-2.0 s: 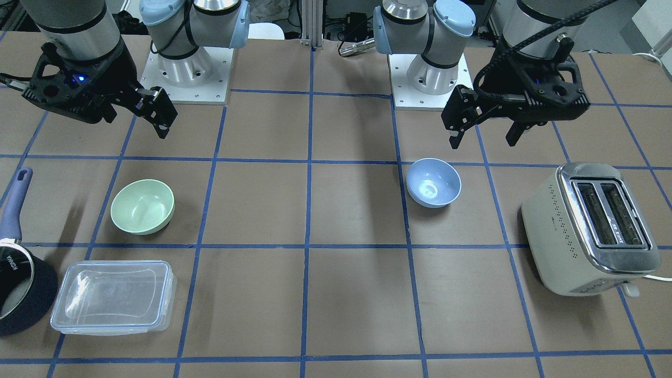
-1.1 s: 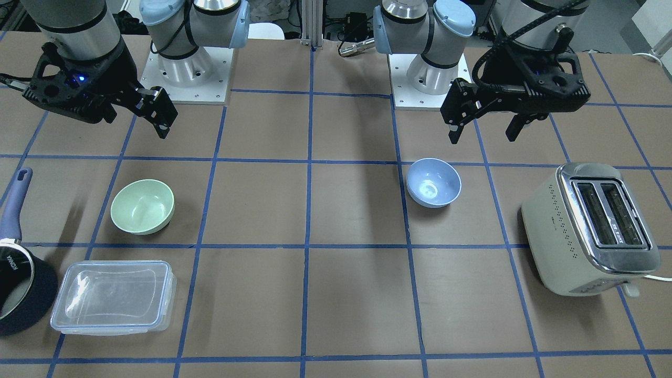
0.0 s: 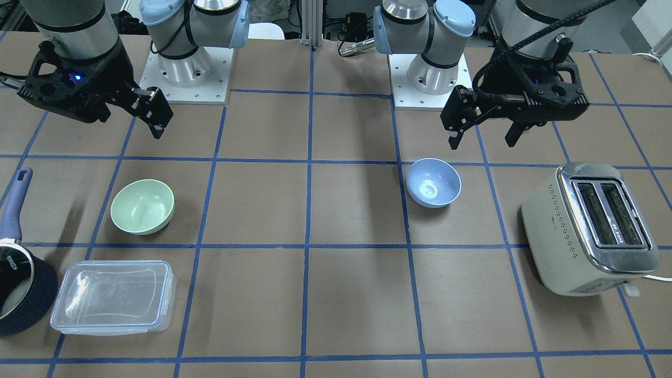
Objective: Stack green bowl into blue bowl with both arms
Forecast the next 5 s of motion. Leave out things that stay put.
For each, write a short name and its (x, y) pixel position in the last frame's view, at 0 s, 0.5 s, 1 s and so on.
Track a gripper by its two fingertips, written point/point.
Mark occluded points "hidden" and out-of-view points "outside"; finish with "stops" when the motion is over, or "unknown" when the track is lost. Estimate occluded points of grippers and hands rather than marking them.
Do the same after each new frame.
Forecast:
blue bowl: (433, 183) (433, 183) (433, 183) (433, 183) (433, 184) (433, 185) (433, 186) (412, 200) (378, 215) (341, 230) (303, 246)
robot's left gripper: (507, 144)/(454, 147) (503, 147)/(452, 150) (475, 167)/(431, 169) (440, 169)/(404, 172) (423, 175)/(389, 176) (417, 181)/(392, 182) (407, 188)/(404, 189) (388, 199)/(386, 199) (327, 212)/(325, 212) (295, 234)/(293, 234) (285, 241)/(277, 242)
robot's right gripper: (158, 135)/(109, 120) (153, 135)/(104, 118) (152, 135)/(103, 119) (154, 135)/(105, 119) (129, 137)/(77, 117) (109, 162)/(59, 140) (97, 178)/(55, 162) (110, 200)/(77, 185) (126, 212)/(97, 197) (136, 210)/(116, 200) (126, 204)/(124, 203)

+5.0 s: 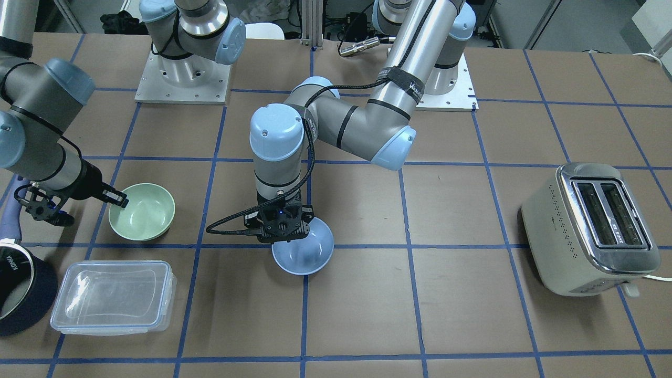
green bowl: (142, 211) (141, 204) (146, 200) (166, 200) (226, 204) (280, 211) (289, 217) (298, 224) (302, 230) (304, 236) (306, 243)
robot's left gripper: (285, 241)/(277, 242) (317, 232)/(276, 232) (423, 208)/(375, 203) (490, 141)/(437, 134) (505, 128)/(450, 122) (508, 131)/(454, 126) stops
robot's right gripper: (126, 204)/(124, 203) (123, 197)/(121, 196) (123, 195)/(121, 194) (135, 194)/(133, 194) (197, 197)/(195, 197) (280, 210)/(278, 210) (281, 221)/(279, 221) (277, 219)/(275, 219) (281, 221)/(279, 220) (287, 223)/(282, 222) (282, 228)/(255, 222)

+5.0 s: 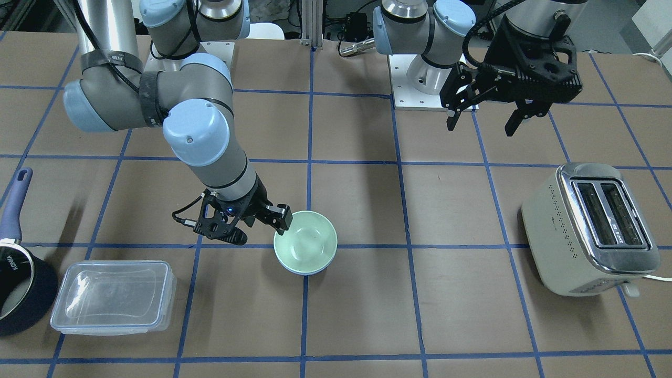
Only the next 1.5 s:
robot's right gripper: (282, 228)/(255, 222) (246, 195)/(204, 189) (201, 155)/(152, 152) (186, 148)/(134, 144)

